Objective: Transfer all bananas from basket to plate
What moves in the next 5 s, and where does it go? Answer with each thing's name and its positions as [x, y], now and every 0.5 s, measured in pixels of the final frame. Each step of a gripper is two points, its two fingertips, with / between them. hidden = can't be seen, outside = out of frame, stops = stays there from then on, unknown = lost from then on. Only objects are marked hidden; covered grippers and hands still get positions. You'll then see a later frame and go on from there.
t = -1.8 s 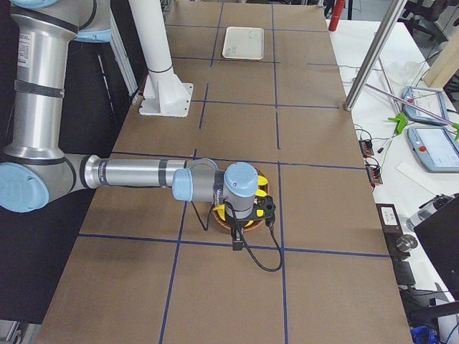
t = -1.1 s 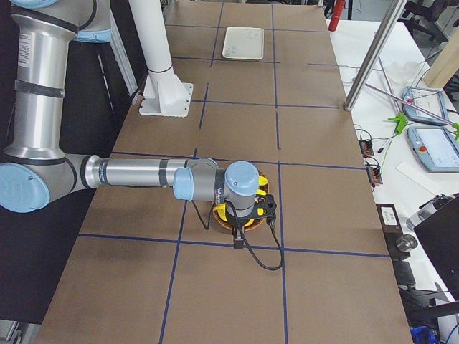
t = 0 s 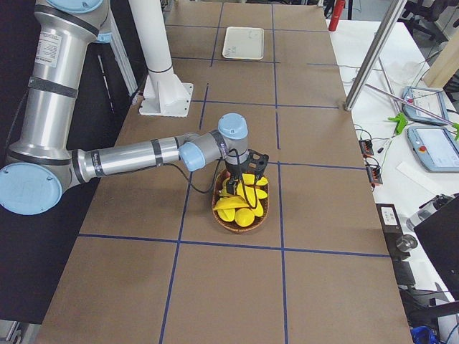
yellow banana: [250, 199] [250, 199] [251, 198] [258, 180] [266, 162] [268, 138] [265, 112] [260, 94] [254, 75] [250, 58] [250, 55]
robot's left gripper: outside outside outside outside outside outside [266, 3]/[265, 6] [263, 22]/[265, 23] [259, 33]/[266, 33] [257, 44]/[267, 43] [249, 53]/[260, 53]
robot's right gripper: [243, 174]/[235, 193] [241, 180]/[234, 197] [239, 186]/[235, 196] [242, 182]/[239, 190] [254, 160]/[253, 168] [259, 133]/[259, 141] [255, 107]/[256, 115] [250, 83]/[251, 91] [240, 63]/[241, 71] [236, 52]/[237, 60] [236, 50]/[237, 57]

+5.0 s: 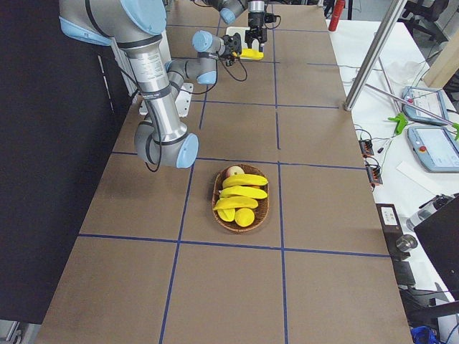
yellow banana: [250, 54] [250, 54] [250, 53] [251, 51] [253, 45] [252, 39] [250, 33] stops
robot's left gripper: [249, 53]/[259, 53] [247, 56]/[257, 56] [249, 58]/[254, 58] [250, 57]/[255, 57] [255, 49]/[259, 50] [255, 35]/[258, 37] [252, 32]/[255, 34] [252, 29]/[255, 32] [255, 19]/[261, 22] stops
robot's right gripper: [236, 50]/[237, 57] [236, 50]/[236, 57] [235, 49]/[236, 58] [235, 46]/[237, 64] [246, 64]/[246, 81] [253, 82]/[252, 97] [254, 88]/[254, 104] [254, 89]/[254, 104] [251, 98]/[251, 113] [237, 129]/[239, 144] [228, 162]/[234, 178]

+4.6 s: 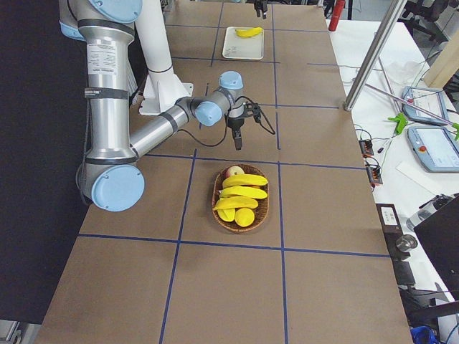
yellow banana: [236, 204] [236, 204] [236, 204] [236, 204] [237, 204] [240, 204] [245, 199] [254, 171] [264, 143] [272, 115] [268, 93]
robot's left gripper: [259, 17]/[264, 19] [259, 18]/[264, 20] [258, 19]/[263, 21] [258, 19]/[263, 21] [258, 19]/[263, 21] [258, 19]/[263, 21] [258, 19]/[263, 21] [257, 21]/[262, 23] [262, 28]/[266, 28] [262, 41]/[268, 40] [261, 54]/[270, 51]
robot's right gripper: [235, 136]/[238, 151] [226, 168]/[234, 185] [224, 194]/[233, 213] [226, 198]/[233, 216] [226, 201]/[231, 216] [227, 204]/[231, 212] [233, 204]/[236, 212] [253, 179]/[256, 188] [262, 145]/[266, 153] [259, 115]/[262, 123] [257, 88]/[258, 95]

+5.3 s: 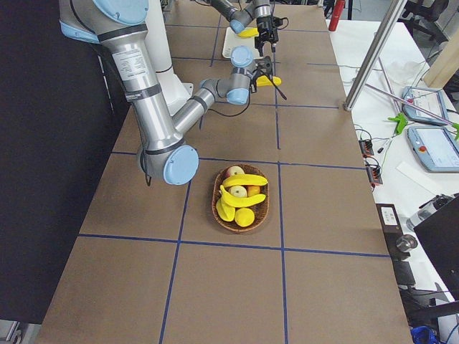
yellow banana: [266, 81] [263, 76] [259, 70] [258, 65] [260, 61] [262, 57] [260, 51] [253, 40] [249, 36] stops
robot's left gripper: [263, 58]/[275, 54] [256, 68]/[269, 64] [256, 73]/[268, 69] [261, 74]/[266, 73] [263, 74]/[268, 72] [264, 70]/[269, 69] [265, 51]/[269, 51] [254, 39]/[257, 40] [252, 31]/[256, 33] [255, 20]/[260, 23] [258, 19]/[263, 20]
robot's right gripper: [252, 77]/[253, 84] [248, 70]/[249, 77] [245, 68]/[246, 75] [244, 66]/[245, 74] [243, 61]/[246, 78] [251, 72]/[251, 89] [257, 95]/[258, 110] [258, 110]/[261, 125] [257, 112]/[261, 126] [253, 123]/[258, 138] [238, 156]/[245, 172]

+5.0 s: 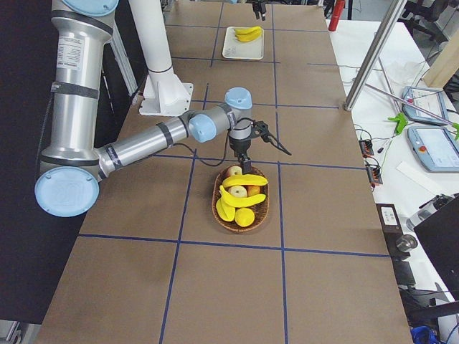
curved yellow banana: [241, 200] [241, 200] [241, 200] [241, 200] [241, 201] [247, 194] [256, 182] [266, 144] [269, 115] [263, 98] [259, 83]
robot's left gripper: [258, 19]/[263, 20] [258, 20]/[263, 21] [258, 20]/[263, 21] [258, 20]/[263, 21] [258, 20]/[263, 21] [258, 20]/[263, 21] [259, 21]/[264, 22] [262, 30]/[268, 30] [264, 40]/[274, 39] [264, 47]/[275, 47] [259, 60]/[272, 60]
robot's right gripper: [238, 157]/[245, 173] [232, 178]/[234, 196] [231, 189]/[229, 203] [229, 195]/[227, 208] [228, 199]/[227, 209] [229, 197]/[229, 204] [242, 185]/[241, 193] [260, 147]/[262, 155] [260, 112]/[262, 119] [252, 96]/[253, 101] [249, 85]/[250, 89]

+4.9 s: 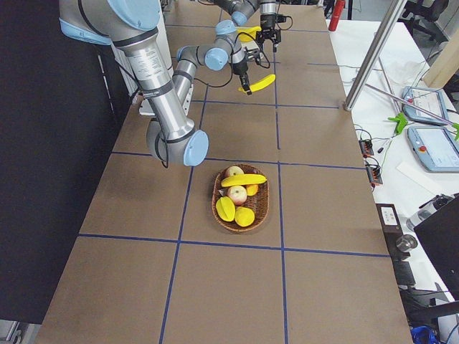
curved yellow banana: [259, 85] [258, 79] [257, 74] [256, 73] [255, 73] [256, 64] [258, 52] [257, 46] [254, 44] [251, 41] [250, 40]
robot's left gripper: [261, 56]/[273, 56] [254, 69]/[268, 69] [252, 74]/[265, 75] [256, 76]/[262, 76] [258, 74]/[264, 74] [260, 73]/[266, 73] [261, 60]/[266, 60] [253, 44]/[256, 45] [252, 35]/[254, 37] [252, 34]/[256, 38] [251, 30]/[256, 34]
robot's right gripper: [249, 87]/[250, 92] [248, 80]/[248, 85] [247, 77]/[247, 82] [247, 77]/[247, 82] [244, 71]/[245, 81] [242, 67]/[243, 78] [247, 77]/[249, 89] [254, 102]/[259, 115] [254, 117]/[261, 131] [254, 120]/[261, 134] [253, 123]/[259, 137]

